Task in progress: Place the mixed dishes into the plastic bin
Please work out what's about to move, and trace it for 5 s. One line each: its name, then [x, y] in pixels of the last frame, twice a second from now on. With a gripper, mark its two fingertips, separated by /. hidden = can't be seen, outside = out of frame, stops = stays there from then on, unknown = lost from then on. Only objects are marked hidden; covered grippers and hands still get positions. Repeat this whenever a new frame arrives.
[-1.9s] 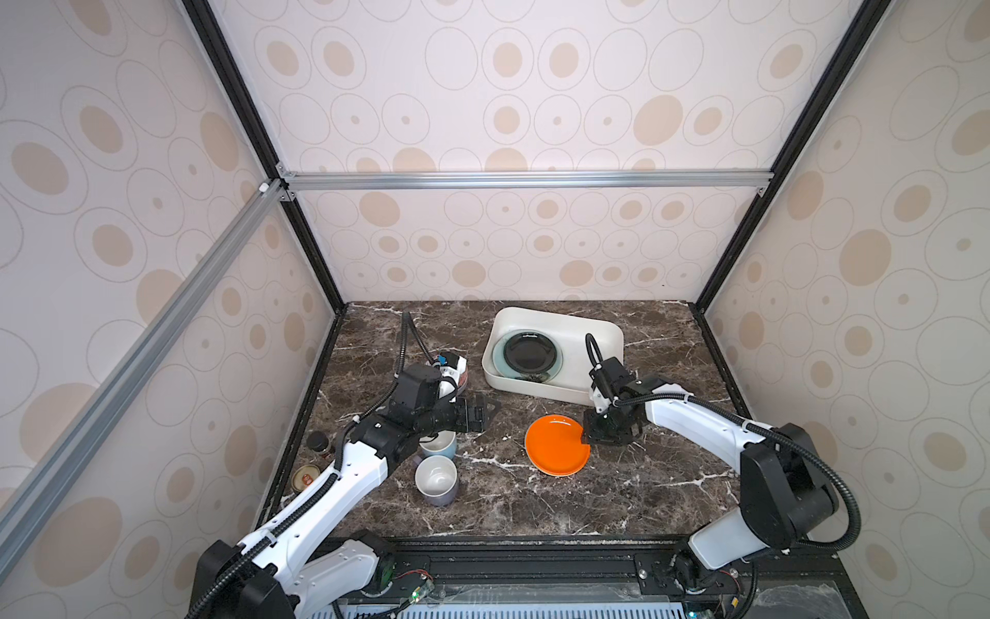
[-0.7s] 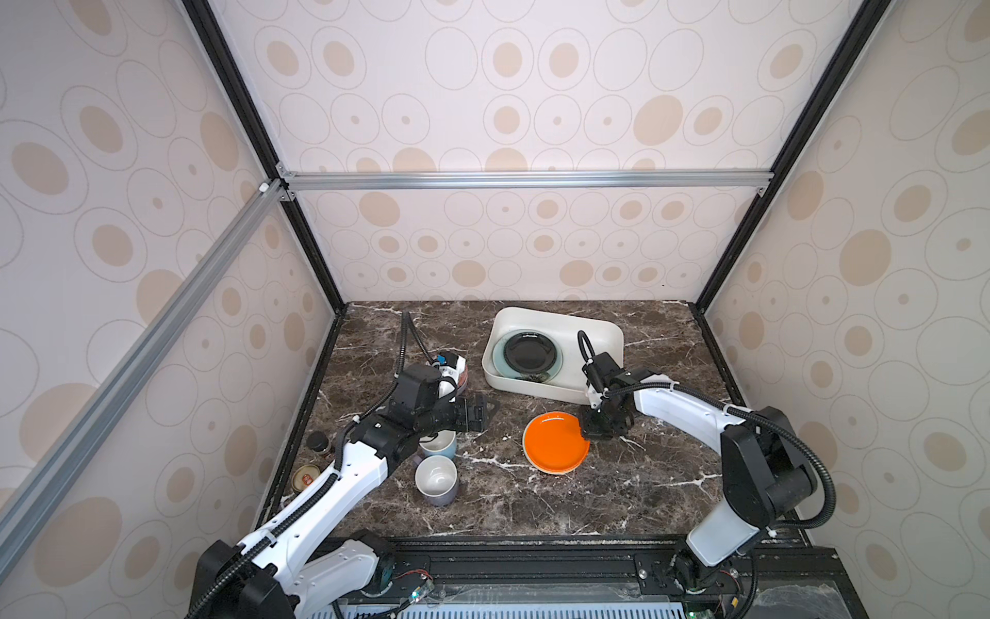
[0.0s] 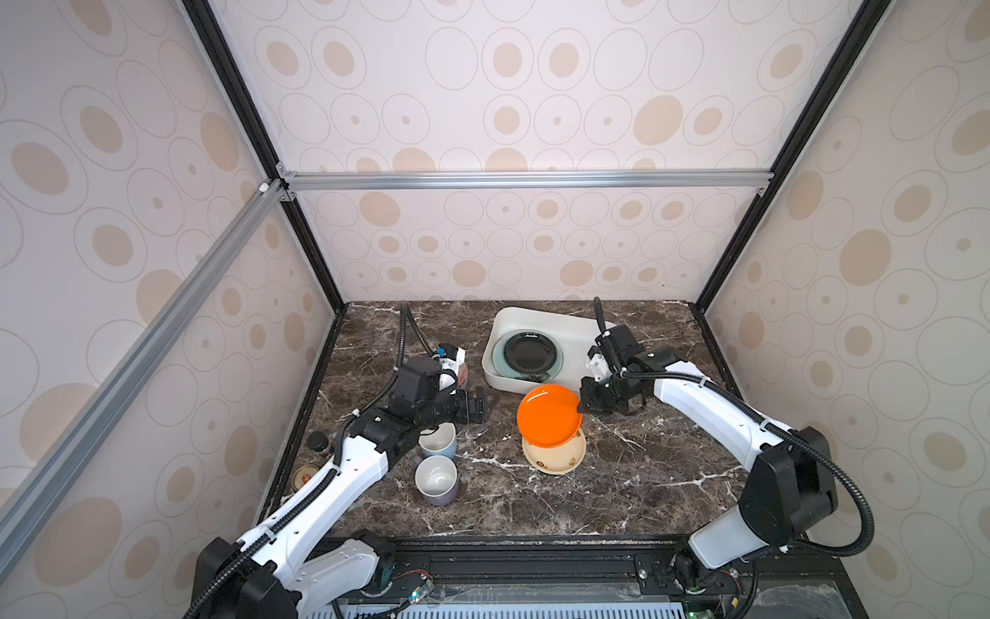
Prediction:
orange plate: [549, 416] [544, 353] [534, 341] [533, 343] [530, 345] stops
robot's left gripper: [464, 394]/[499, 397] [470, 369]/[506, 373] [475, 355]/[510, 358] [475, 358]/[509, 360] [475, 359]/[509, 360] [474, 359]/[508, 361] [473, 362]/[507, 364] [484, 390]/[517, 394] [491, 428]/[525, 437] stops
robot's right gripper: [578, 409]/[579, 409] [574, 352]/[574, 352] [555, 337]/[555, 337] [559, 339]/[559, 339] [554, 342]/[554, 342] [548, 343]/[556, 347] [556, 351]/[565, 355] [580, 411]/[593, 412] [580, 434]/[593, 436] [575, 430]/[584, 431] [576, 430]/[577, 430]

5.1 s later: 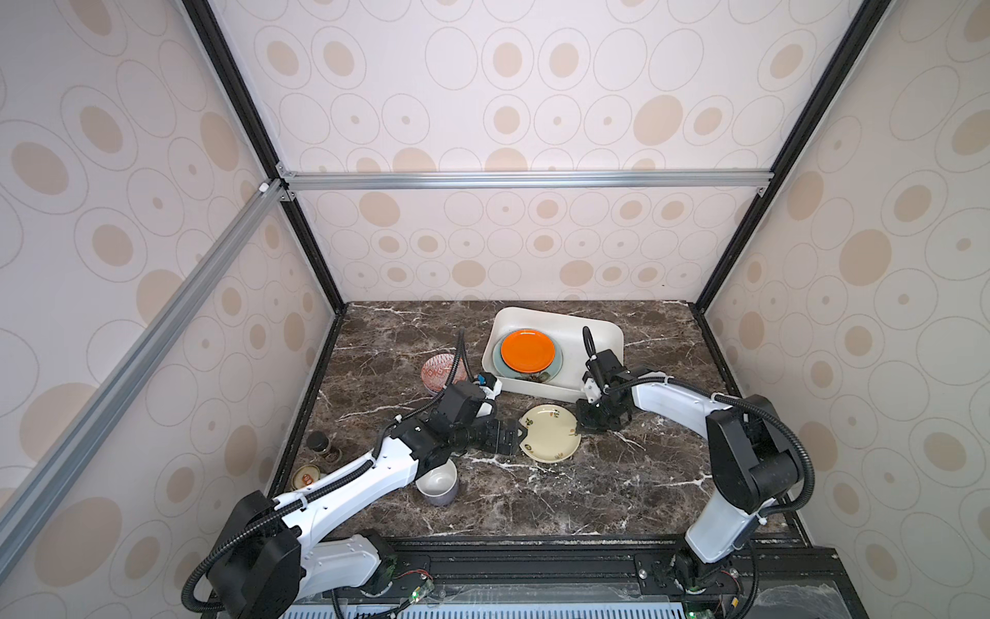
cream floral plate: [549, 433] [554, 435] [541, 392] [533, 344] stops
robot's left gripper: [491, 425]/[526, 433] [489, 417]/[524, 426] [485, 400]/[522, 410] [475, 365]/[511, 370] [473, 364]/[508, 367] [476, 366]/[510, 369] [474, 365]/[508, 369] [481, 389]/[515, 394] [498, 444]/[532, 455] [498, 446]/[533, 458] [502, 427]/[538, 439]
robot's right gripper: [577, 430]/[578, 430] [582, 428]/[582, 428] [573, 387]/[573, 387] [559, 338]/[559, 338] [554, 341]/[554, 341] [551, 339]/[561, 343] [545, 346]/[556, 349] [567, 382]/[579, 384] [581, 447]/[594, 450] [576, 449]/[589, 451] [563, 437]/[576, 440]

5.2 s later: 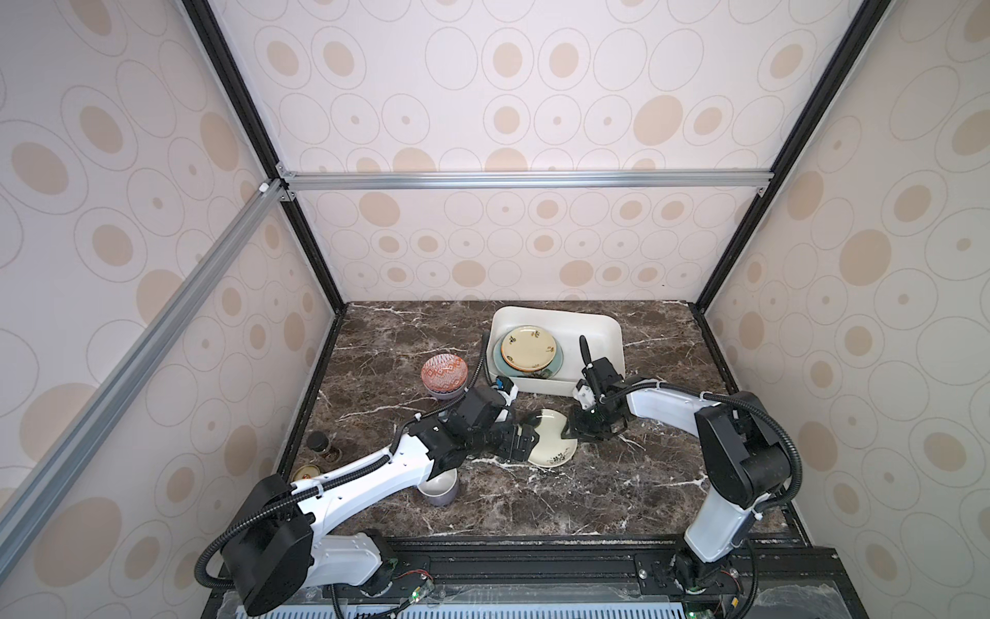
cream plate with dark patch: [546, 439] [544, 434] [548, 408] [543, 362] [533, 342] stops
robot's left gripper: [500, 426]/[536, 437] [498, 425]/[534, 436] [497, 413]/[533, 423] [499, 373]/[535, 383] [476, 360]/[512, 364] [471, 359]/[506, 361] [471, 358]/[505, 360] [455, 370]/[490, 371] [428, 370]/[463, 366] [422, 368]/[456, 363] [414, 370]/[447, 363]
robot's right gripper: [562, 435]/[573, 438] [566, 431]/[567, 431] [578, 415]/[579, 415] [571, 360]/[572, 360] [553, 339]/[554, 340] [549, 339]/[551, 340] [548, 342]/[559, 346] [557, 349]/[569, 353] [554, 370]/[571, 372] [584, 368]/[605, 371] [592, 355]/[611, 360]

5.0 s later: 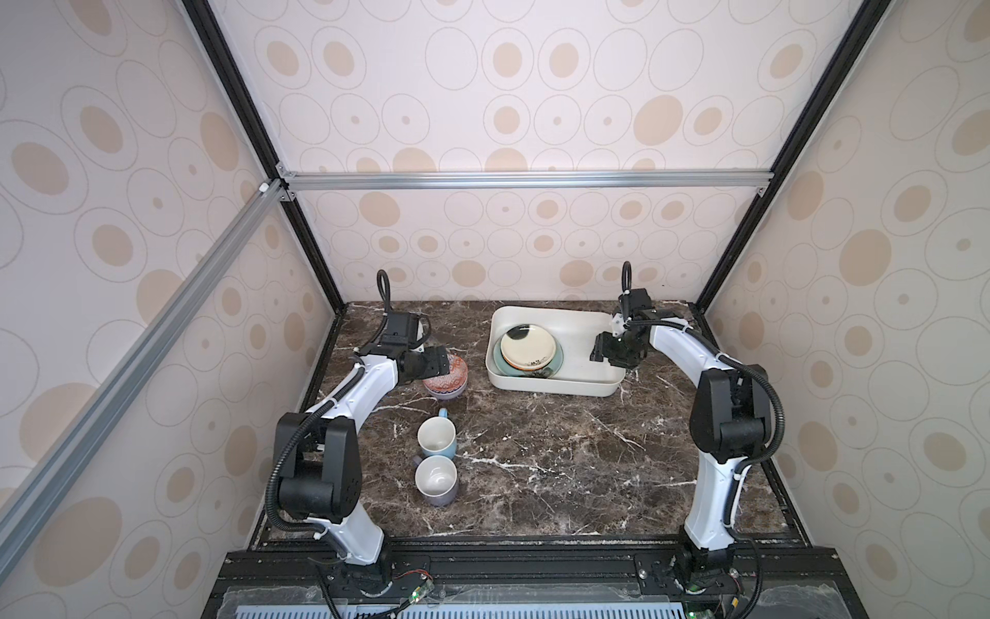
white plastic bin: [555, 351] [555, 351] [555, 351] [555, 351] [555, 351] [553, 351] [541, 349] stops
robot's left gripper: [414, 370]/[447, 363] [411, 371]/[442, 363] [411, 371]/[441, 363] [412, 371]/[442, 362] [414, 370]/[444, 362] [414, 372]/[444, 363] [415, 371]/[445, 363] [417, 372]/[442, 365] [419, 377]/[436, 372] [423, 376]/[429, 374] [424, 373]/[425, 372]
robot's right gripper: [592, 355]/[611, 360] [602, 350]/[623, 354] [607, 350]/[628, 353] [613, 360]/[622, 361] [612, 360]/[619, 361] [610, 360]/[617, 361] [593, 357]/[600, 357] [587, 356]/[608, 356] [592, 342]/[616, 342] stops

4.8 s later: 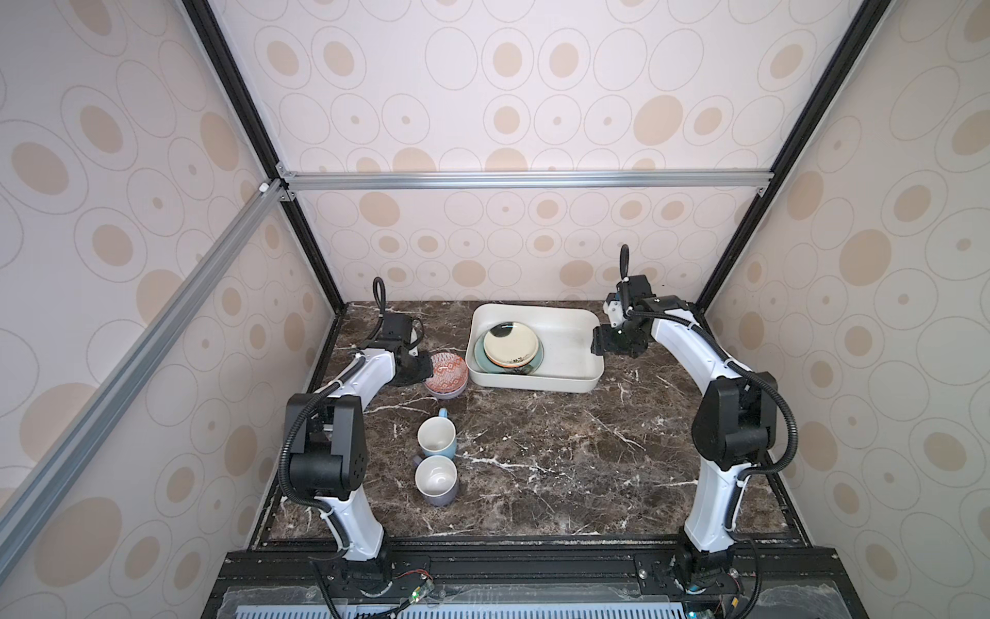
red patterned bowl: [444, 373] [444, 371] [445, 365] [448, 357] [472, 335] [538, 329] [570, 351] [575, 354] [574, 361] [577, 368] [576, 379]
robot's left gripper: [423, 375]/[426, 374] [424, 372]/[425, 371] [424, 365]/[425, 364] [424, 357]/[425, 357] [448, 330]/[449, 330] [521, 323]/[523, 324] [551, 347]/[552, 347] [557, 350]/[558, 350] [556, 357]/[557, 357] [558, 365]/[559, 365] [557, 376]/[558, 376]
robot's right gripper: [592, 348]/[616, 348] [592, 348]/[616, 348] [593, 346]/[617, 346] [595, 343]/[619, 343] [599, 347]/[624, 347] [612, 362]/[639, 363] [622, 370]/[650, 371] stops

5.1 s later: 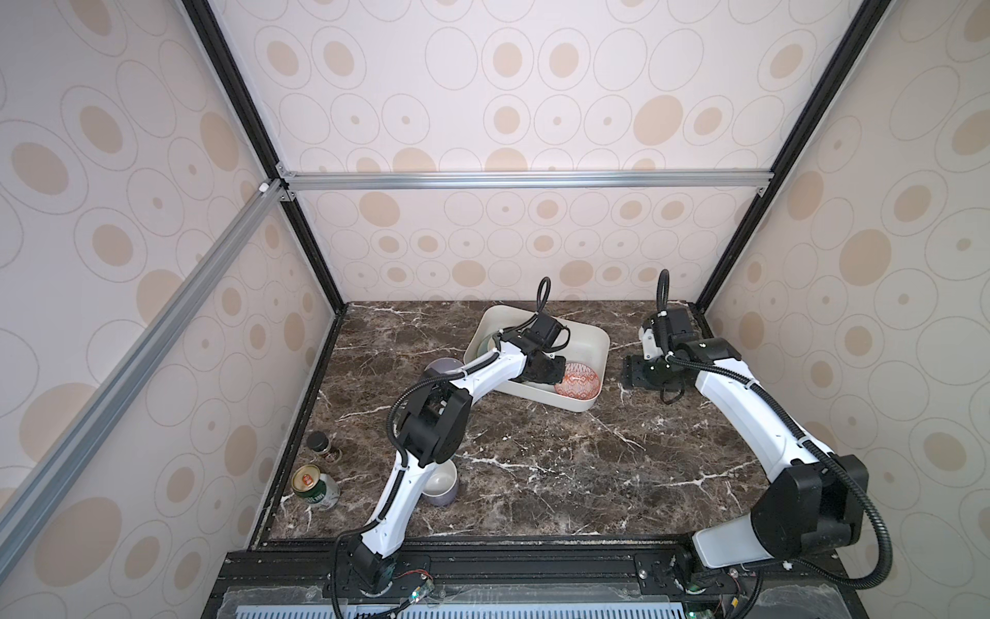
purple bowl: [445, 379] [445, 379] [445, 379] [445, 379] [445, 379] [445, 379] [444, 375] [441, 366] [448, 348] [520, 342] [574, 367]
robot's left gripper: [556, 377]/[560, 378] [547, 369]/[568, 372] [448, 350]/[474, 347] [406, 379]/[432, 370] [414, 392]/[435, 384] [423, 384]/[429, 382] [422, 384]/[424, 383] [419, 370]/[421, 369] [426, 351]/[428, 351] [502, 339]/[504, 339] [554, 361]/[556, 361]
robot's right gripper: [622, 376]/[650, 379] [623, 374]/[651, 377] [580, 375]/[615, 375] [501, 386]/[532, 379] [488, 389]/[518, 381] [492, 384]/[522, 377] [496, 387]/[526, 380] [504, 385]/[534, 379] [517, 386]/[549, 380] [551, 385]/[585, 381] [594, 393]/[633, 394]

